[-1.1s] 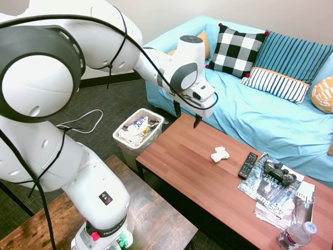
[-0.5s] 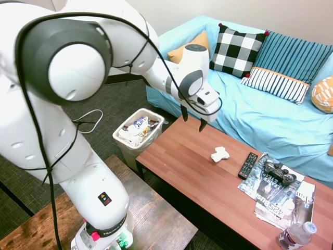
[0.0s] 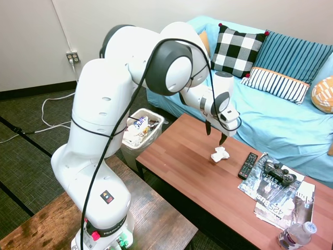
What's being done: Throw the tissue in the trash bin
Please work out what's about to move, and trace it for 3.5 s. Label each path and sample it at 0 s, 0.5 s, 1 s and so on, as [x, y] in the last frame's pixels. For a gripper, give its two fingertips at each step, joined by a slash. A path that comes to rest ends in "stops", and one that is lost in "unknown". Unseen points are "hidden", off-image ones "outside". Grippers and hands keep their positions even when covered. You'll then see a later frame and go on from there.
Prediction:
crumpled white tissue: [220, 154] [220, 154] [220, 154] [220, 154] [219, 151] [207, 142] [177, 129] [146, 117]
gripper: [220, 141]/[209, 132] [223, 153]/[214, 143] [224, 157]/[215, 148] [222, 157]/[216, 150] [219, 154]/[216, 151] [210, 135]/[209, 135] [165, 103]/[165, 103] [141, 108]/[141, 108]

